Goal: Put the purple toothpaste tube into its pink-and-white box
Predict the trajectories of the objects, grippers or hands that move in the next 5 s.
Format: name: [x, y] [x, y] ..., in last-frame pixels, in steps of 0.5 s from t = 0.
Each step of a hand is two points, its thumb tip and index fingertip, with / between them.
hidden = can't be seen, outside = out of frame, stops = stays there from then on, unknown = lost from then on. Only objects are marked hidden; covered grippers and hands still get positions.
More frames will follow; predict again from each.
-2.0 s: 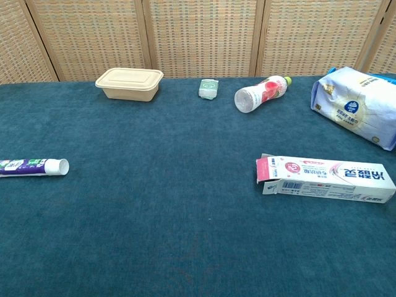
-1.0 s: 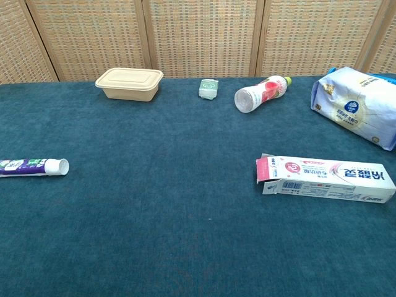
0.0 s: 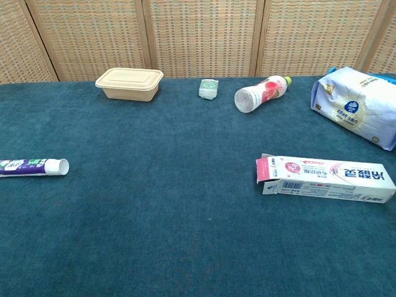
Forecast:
purple toothpaste tube: [28, 168] [28, 168] [28, 168] [28, 168] [28, 168] [28, 168] [28, 168] [35, 162] [43, 147] [49, 134] [54, 124]
left robot hand: outside outside outside [0, 176]/[0, 143] [7, 179]/[18, 149] [7, 179]/[18, 154] [11, 180]/[21, 159] [19, 171]/[25, 155] [31, 156]/[33, 140] [38, 142]/[37, 127] [42, 132]/[40, 117]

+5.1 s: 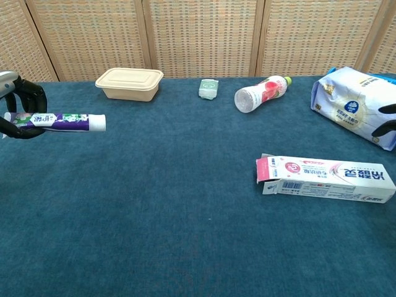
purple toothpaste tube: [55, 122] [50, 114] [51, 111] [50, 114] [50, 111] [54, 111] [60, 111] [74, 116] [92, 127] [110, 137] [128, 139]
pink-and-white toothpaste box: [326, 179] [326, 179] [326, 179] [326, 179] [327, 179] [329, 180] [323, 171] [307, 162] [290, 152] [280, 148] [273, 150]
left robot hand: [43, 130]/[41, 115] [39, 122]/[36, 107] [40, 120]/[38, 105] [39, 123]/[37, 107] [38, 120]/[35, 104] [42, 121]/[39, 105] [48, 121]/[45, 105] [61, 125]/[59, 109] [77, 136]/[76, 119] [94, 146]/[94, 128] [113, 148]/[112, 130]
right robot hand: [395, 201]/[374, 135] [371, 203]/[338, 134] [328, 210]/[300, 145] [317, 195]/[297, 141] [323, 192]/[310, 150] [327, 193]/[321, 160] [320, 186]/[316, 153] [305, 177]/[303, 142] [289, 167]/[289, 132] [280, 165]/[279, 128] [274, 166]/[273, 129]

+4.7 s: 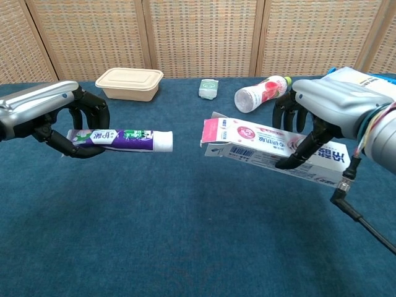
purple toothpaste tube: [119, 140] [135, 138] [140, 140] [147, 140] [154, 139] [159, 142] [162, 143] [164, 142] [167, 139] [171, 140] [177, 138]
pink-and-white toothpaste box: [277, 150] [270, 150] [267, 151] [264, 151] [261, 154] [257, 158] [251, 161] [245, 163] [240, 165] [236, 166] [239, 160]
left robot hand: [103, 149]/[103, 131] [119, 148]/[118, 130] [124, 150]/[122, 132] [130, 150]/[128, 132] [137, 150]/[136, 131] [141, 153]/[140, 134] [143, 152]/[143, 133] [146, 149]/[146, 130] [151, 146]/[152, 126] [156, 146]/[160, 122] [156, 147]/[169, 109]
right robot hand: [277, 165]/[277, 129] [272, 166]/[270, 129] [268, 166]/[268, 129] [265, 167]/[266, 131] [261, 170]/[263, 133] [256, 173]/[257, 136] [251, 177]/[250, 139] [246, 180]/[244, 142] [241, 183]/[240, 144] [238, 184]/[237, 145] [240, 176]/[241, 138]

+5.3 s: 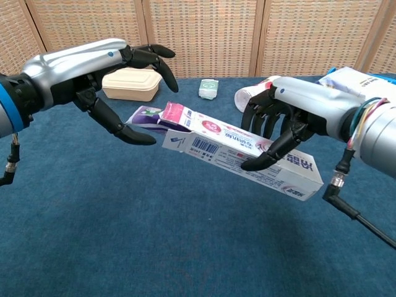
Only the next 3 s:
purple toothpaste tube: [181, 128] [217, 88] [277, 43] hidden hidden hidden hidden
pink-and-white toothpaste box: [242, 151] [267, 114] [303, 66] [345, 57] [365, 104] [373, 172] [366, 196]
left robot hand: [154, 142]/[176, 90] [115, 106]/[136, 44] [62, 113]/[82, 57] [62, 118]/[81, 66] [52, 122]/[70, 74] [40, 128]/[59, 80] [20, 133]/[38, 85]
right robot hand: [243, 166]/[245, 130] [266, 127]/[272, 96] [303, 78]/[314, 53] [344, 69]/[355, 43] [365, 117]/[369, 82] [384, 186]/[376, 146] [389, 202]/[367, 144]

